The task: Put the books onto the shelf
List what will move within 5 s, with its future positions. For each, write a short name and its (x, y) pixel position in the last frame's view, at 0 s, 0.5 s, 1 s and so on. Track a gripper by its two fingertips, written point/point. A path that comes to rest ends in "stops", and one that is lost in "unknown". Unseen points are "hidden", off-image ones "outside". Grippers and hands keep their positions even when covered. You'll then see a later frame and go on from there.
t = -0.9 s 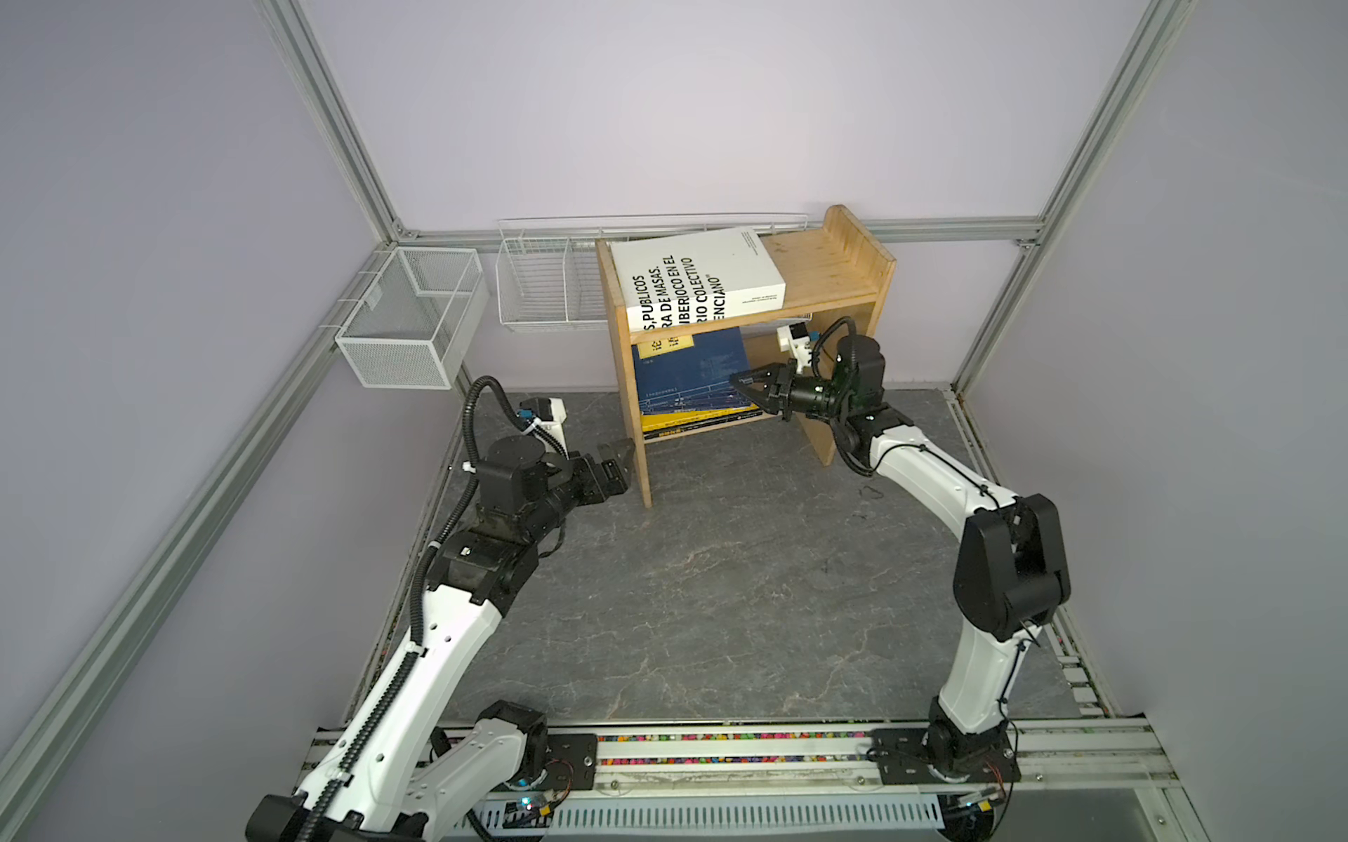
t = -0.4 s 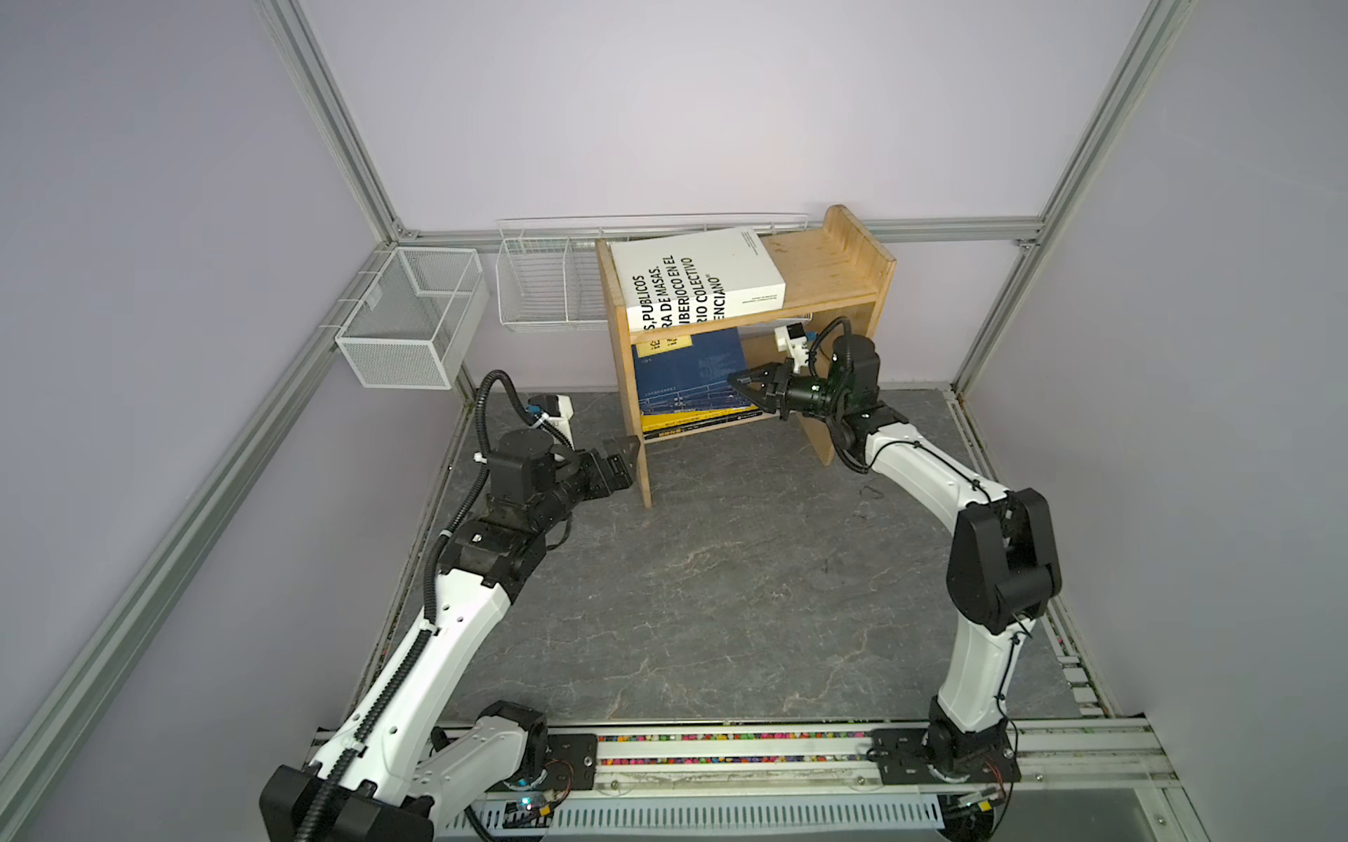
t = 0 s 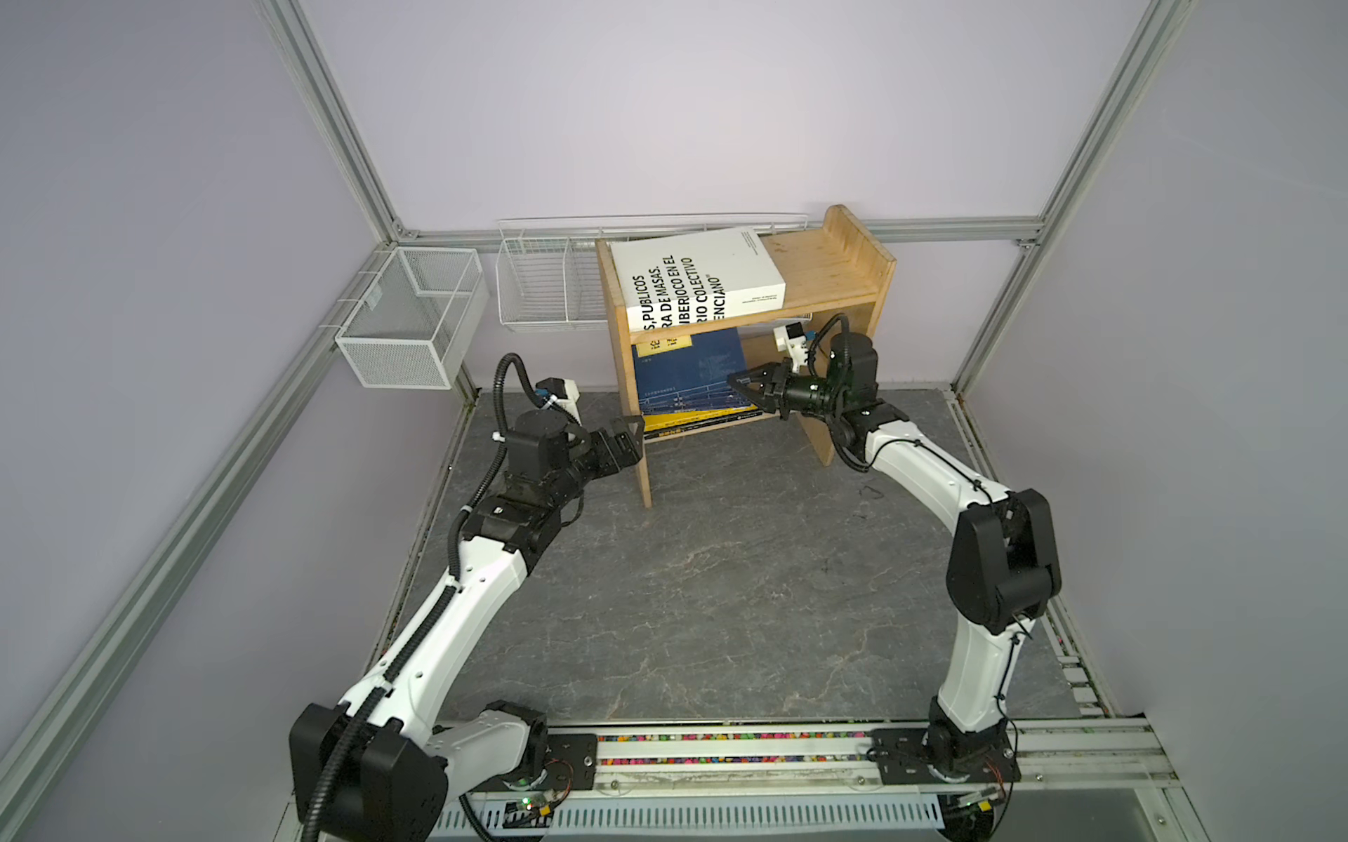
left gripper: (640, 421)/(642, 453) (651, 395)/(662, 424) (654, 383)/(670, 412) (653, 379)/(672, 408) (655, 372)/(671, 407) (637, 390)/(646, 439) (566, 473)/(584, 521) (532, 498)/(556, 528) (544, 500)/(565, 533) (546, 493)/(566, 528) (548, 488)/(567, 524)
right gripper: (727, 377)/(733, 389) (727, 377)/(733, 389) (729, 371)/(738, 388) (741, 362)/(752, 385) (753, 364)/(766, 384) (779, 386)/(794, 412) (855, 462)/(861, 497) (928, 517)/(915, 549) (911, 514)/(899, 545) (894, 506)/(886, 536) (885, 501)/(878, 530)

